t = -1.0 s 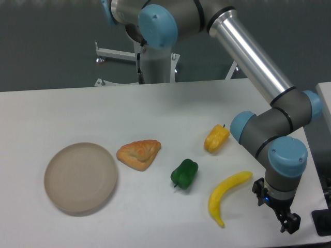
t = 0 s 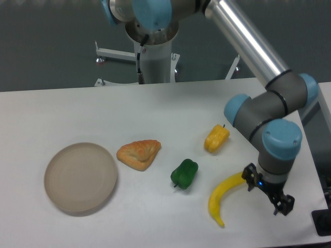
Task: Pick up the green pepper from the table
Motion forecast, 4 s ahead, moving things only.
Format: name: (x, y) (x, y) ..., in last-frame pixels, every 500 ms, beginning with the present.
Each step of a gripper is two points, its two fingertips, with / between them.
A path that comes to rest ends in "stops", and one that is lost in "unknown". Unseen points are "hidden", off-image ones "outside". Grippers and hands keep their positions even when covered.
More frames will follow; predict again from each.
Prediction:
green bell pepper: (185, 174) (185, 174) (185, 174) (185, 174) (185, 174) (185, 174) (191, 176) (218, 177) (244, 174)
gripper: (277, 212)/(253, 191) (257, 181)/(231, 163) (225, 173)/(199, 159) (205, 177)/(180, 163) (198, 177)/(174, 163) (197, 179)/(175, 165) (195, 177)/(183, 171) (228, 180)/(216, 173) (260, 175)/(248, 167)

